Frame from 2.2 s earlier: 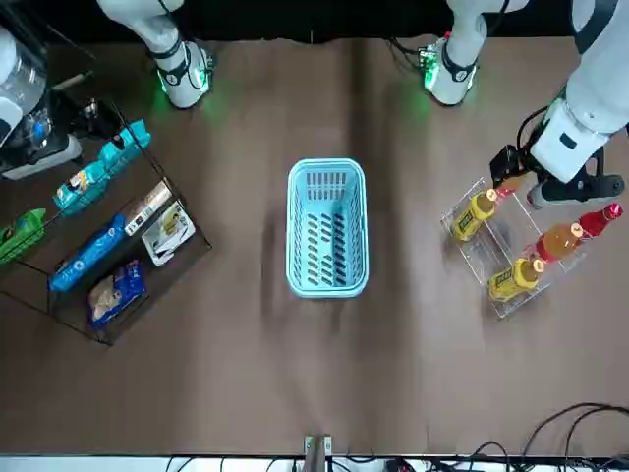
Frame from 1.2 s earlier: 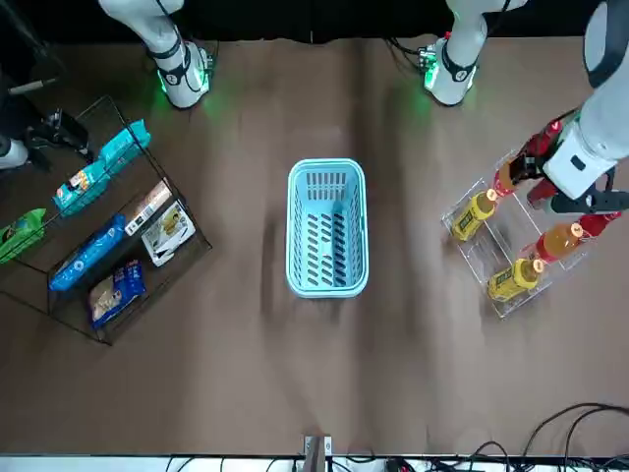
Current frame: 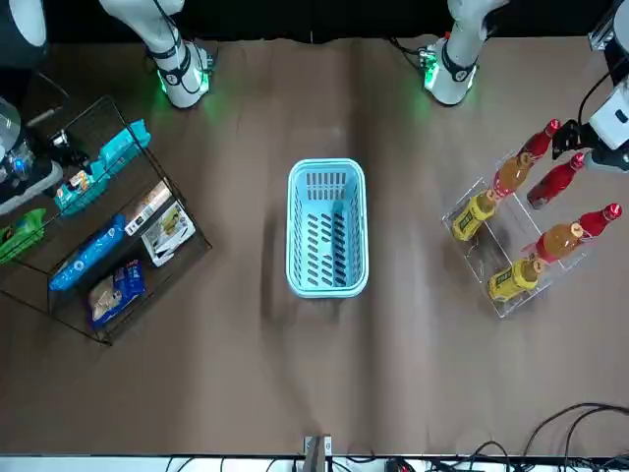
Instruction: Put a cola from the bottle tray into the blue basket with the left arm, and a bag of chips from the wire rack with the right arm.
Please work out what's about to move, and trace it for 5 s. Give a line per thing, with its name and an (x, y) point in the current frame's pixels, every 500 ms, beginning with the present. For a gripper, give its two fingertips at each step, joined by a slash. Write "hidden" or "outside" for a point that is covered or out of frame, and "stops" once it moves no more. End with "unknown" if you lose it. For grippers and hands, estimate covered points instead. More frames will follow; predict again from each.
teal bag of chips: (82, 188) (82, 188) (83, 188) (84, 186) (84, 183) (79, 177) (74, 162) (145, 162) (239, 186) (309, 228) (320, 259)
red cola bottle: (555, 183) (555, 183) (555, 183) (555, 183) (555, 183) (554, 182) (557, 176) (570, 153) (558, 131) (493, 131) (452, 153)
left gripper: (90, 173)/(58, 194) (94, 179)/(64, 199) (94, 182)/(68, 199) (88, 184)/(72, 193) (81, 182)/(71, 191) (69, 177)/(64, 186) (62, 161)/(56, 170) (136, 159)/(130, 168) (237, 180)/(230, 190) (307, 221)/(300, 231) (318, 236)/(307, 249)
right gripper: (554, 155)/(580, 172) (553, 162)/(578, 176) (554, 165)/(577, 177) (557, 166)/(576, 176) (560, 165)/(575, 174) (563, 164)/(575, 172) (567, 156)/(579, 164) (583, 131)/(596, 139) (573, 106)/(585, 114) (506, 109)/(517, 115) (461, 131)/(472, 136)

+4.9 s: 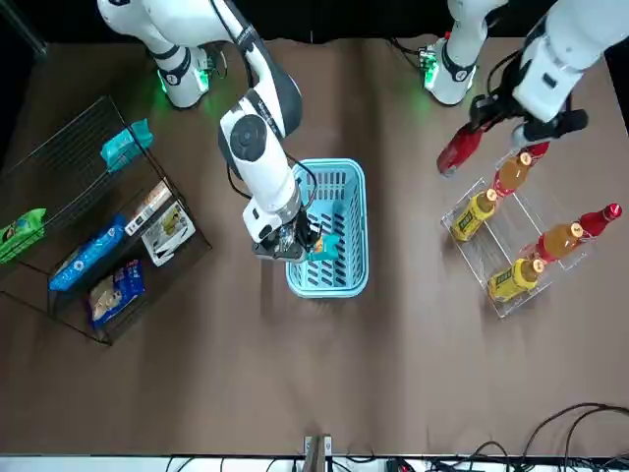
teal bag of chips: (320, 247) (319, 276) stops
red cola bottle: (462, 147) (423, 163) (379, 175) (340, 189) (327, 206) (326, 230) (327, 250) (341, 248) stops
left gripper: (318, 239)/(311, 248) (305, 224)/(288, 245) (229, 212)/(210, 235) (131, 211)/(104, 230) (94, 199)/(57, 207) (98, 187)/(60, 194) (101, 176)/(63, 182) (102, 176)/(64, 182) (104, 172)/(65, 184) (106, 173)/(67, 182) (101, 177)/(61, 180)
right gripper: (473, 126)/(484, 131) (430, 143)/(441, 147) (380, 157)/(391, 161) (335, 176)/(347, 179) (319, 201)/(331, 204) (315, 207)/(333, 211) (313, 213)/(337, 218) (334, 216)/(359, 223) (404, 199)/(434, 207) (436, 191)/(469, 199) (462, 180)/(495, 188)

